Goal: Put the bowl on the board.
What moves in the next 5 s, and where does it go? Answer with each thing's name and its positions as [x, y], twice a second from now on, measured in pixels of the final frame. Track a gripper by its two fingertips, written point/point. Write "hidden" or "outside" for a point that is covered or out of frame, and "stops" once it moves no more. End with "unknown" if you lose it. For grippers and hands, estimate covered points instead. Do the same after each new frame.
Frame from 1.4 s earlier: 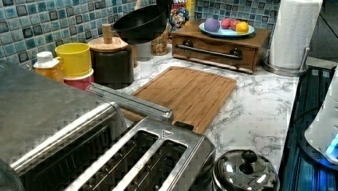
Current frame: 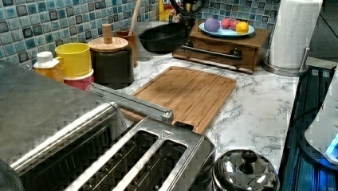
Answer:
black bowl: [163, 39] [181, 48] [190, 54] [190, 60] [193, 69] stops
robot gripper: [184, 36]/[187, 37] [200, 46]/[204, 47] [208, 52]/[212, 54] [205, 57]/[212, 59] [204, 64]/[217, 67] [204, 64]/[218, 68] [203, 64]/[218, 69] [203, 65]/[218, 70] stops

